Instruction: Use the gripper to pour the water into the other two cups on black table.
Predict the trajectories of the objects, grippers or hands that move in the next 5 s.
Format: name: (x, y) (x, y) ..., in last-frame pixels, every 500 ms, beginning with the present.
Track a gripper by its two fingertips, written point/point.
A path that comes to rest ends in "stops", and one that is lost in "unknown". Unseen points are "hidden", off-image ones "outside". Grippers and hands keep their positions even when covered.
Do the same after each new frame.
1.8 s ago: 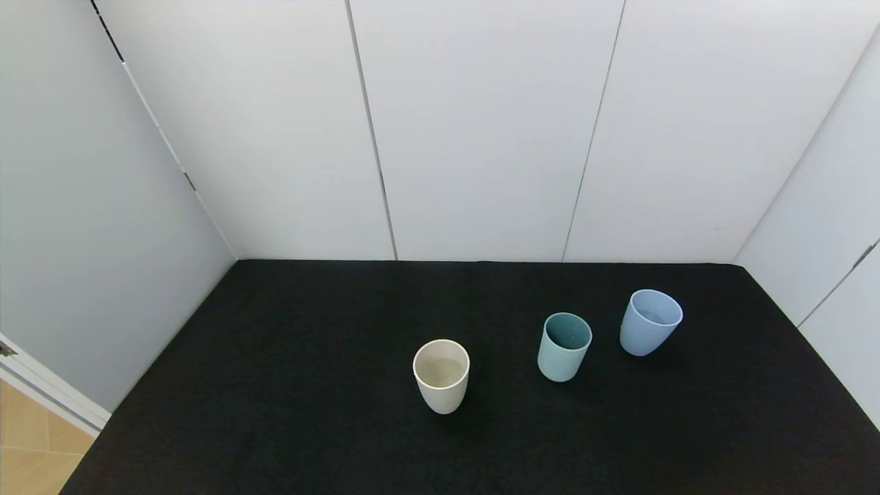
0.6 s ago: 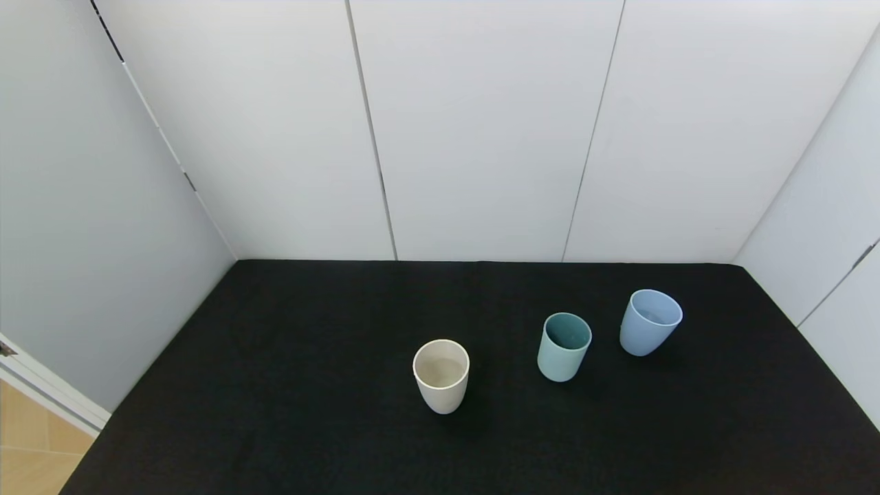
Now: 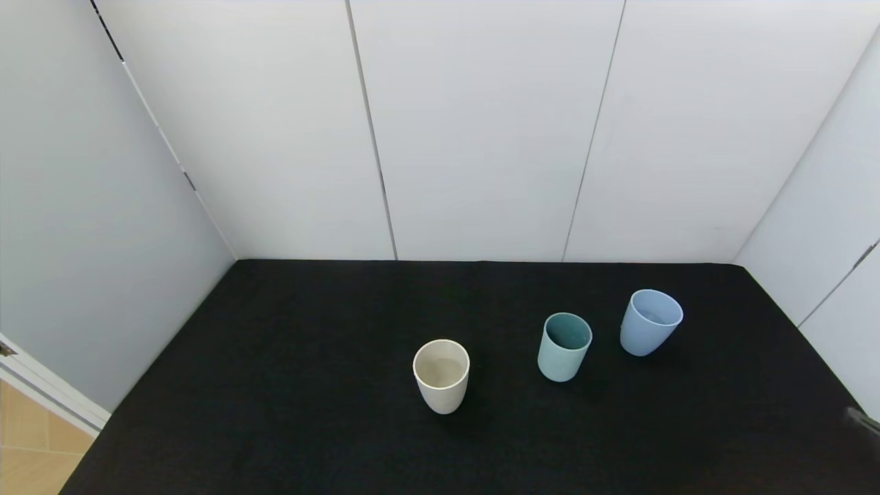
robot's right gripper: (851, 415)/outside (736, 379)/(808, 365) (686, 389)/(748, 374) (663, 376)/(720, 364) (651, 360)/(706, 350) (638, 341)/(690, 332) (629, 326)/(679, 318) (624, 321)/(673, 314) (623, 314)/(672, 307) (629, 316)/(667, 311) (632, 316)/(670, 312)

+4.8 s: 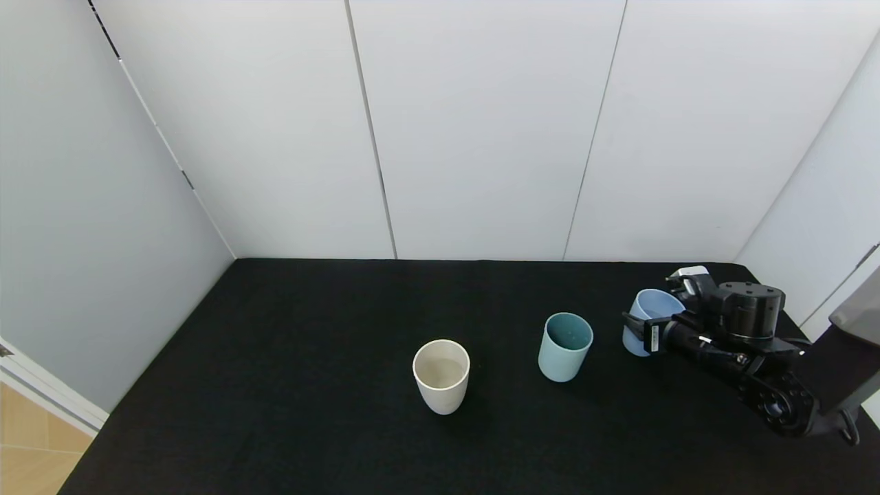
light blue cup: (652, 322) (659, 318) (666, 313) (665, 313) (666, 309) (662, 308) (654, 308) (644, 309) (635, 309) (629, 305) (629, 303)
robot's right gripper: (630, 317)/(668, 312) (634, 313)/(673, 308) (641, 305)/(682, 299) (634, 309)/(679, 300) (634, 306)/(679, 293) (630, 308)/(673, 287) (616, 318)/(657, 291) (609, 330)/(646, 297) (611, 328)/(644, 292) (608, 322)/(636, 283) (612, 321)/(637, 279)

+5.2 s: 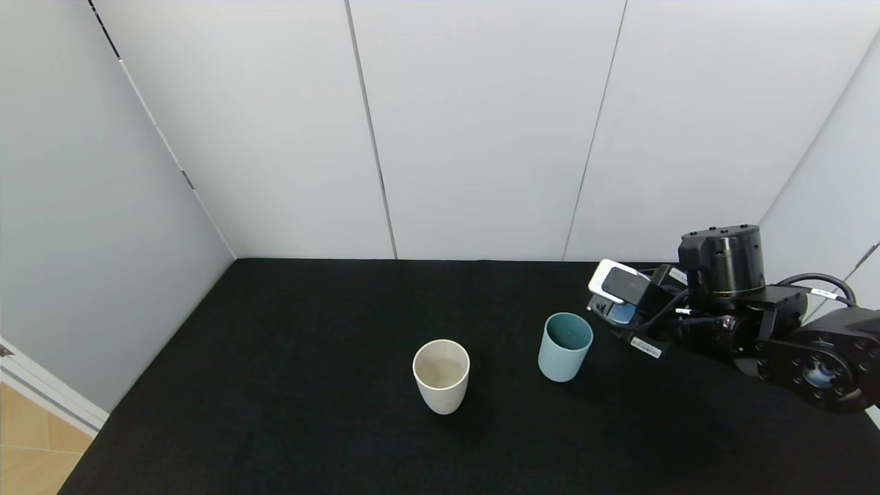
robot's right gripper: (612, 320)/(636, 278) (614, 319)/(635, 276) (613, 316)/(632, 272) (610, 317)/(627, 272) (607, 316)/(622, 271) (609, 312)/(621, 267) (609, 312)/(620, 267) (609, 312)/(619, 266) (610, 311)/(619, 265) (609, 313)/(618, 267) (605, 316)/(623, 272)

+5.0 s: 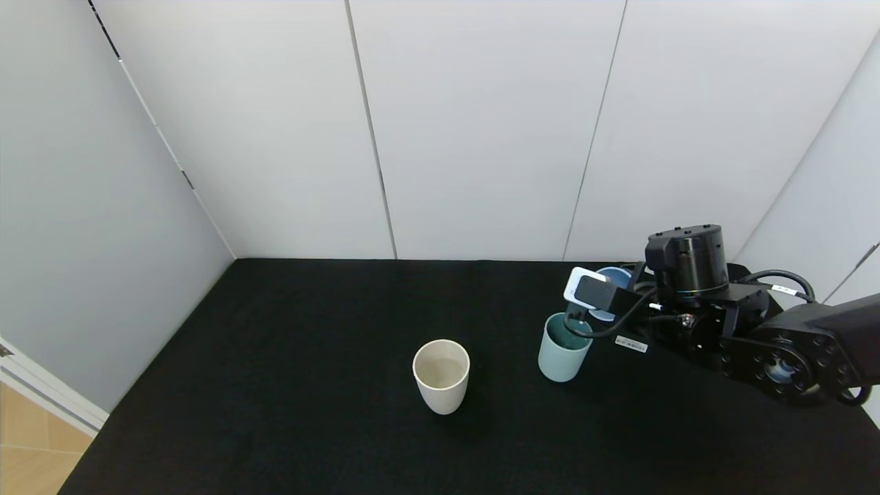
light blue cup: (617, 297) (608, 298) (588, 291) (547, 282) (517, 290) (493, 311) (483, 325) (482, 330) (479, 328) (477, 324) (467, 326)
robot's right gripper: (605, 316)/(623, 272) (596, 321)/(619, 276) (572, 311)/(601, 264) (528, 299)/(558, 249) (498, 307)/(525, 258) (475, 334)/(496, 285) (474, 351)/(487, 299) (477, 353)/(484, 301) (477, 350)/(479, 298) (480, 343)/(480, 291) (466, 341)/(464, 288)

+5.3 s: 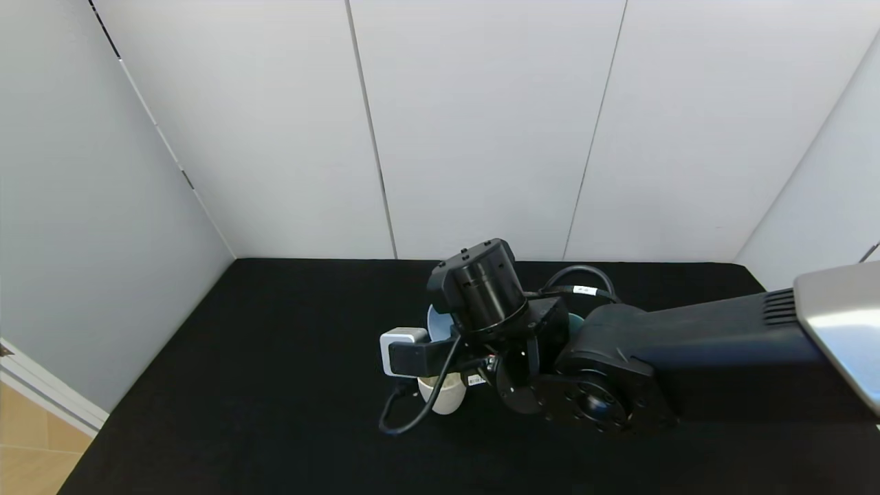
light blue cup: (461, 329) (462, 327) (463, 325) (463, 320) (463, 315) (461, 318) (458, 321) (512, 306) (604, 280) (686, 274) (706, 280)
robot's right gripper: (463, 343)/(459, 290) (466, 341)/(460, 289) (469, 336)/(460, 285) (469, 331)/(459, 280) (469, 327)/(458, 275) (466, 327)/(458, 275) (456, 335)/(462, 281) (482, 329)/(503, 275) (570, 293)/(607, 248) (649, 277)/(697, 254) (672, 280)/(722, 264)

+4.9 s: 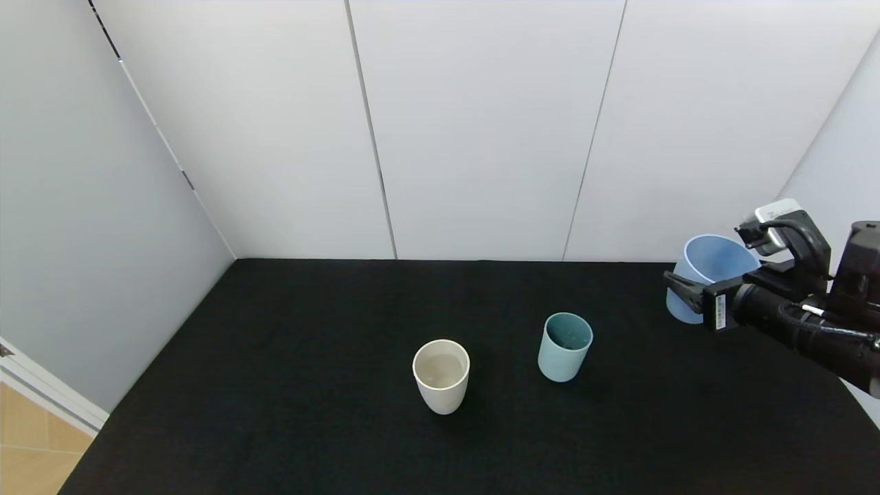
light blue cup: (708, 278) (694, 297) (692, 311) (674, 328) (668, 335) (663, 342) (660, 347) stops
robot's right gripper: (672, 277)/(722, 262) (663, 293)/(709, 282) (662, 306)/(705, 296) (646, 322)/(686, 312) (637, 336)/(676, 326) (635, 340)/(674, 329) (632, 344)/(670, 333) (629, 346)/(671, 335) (628, 342)/(675, 329) (636, 324)/(688, 310) (655, 304)/(713, 289)

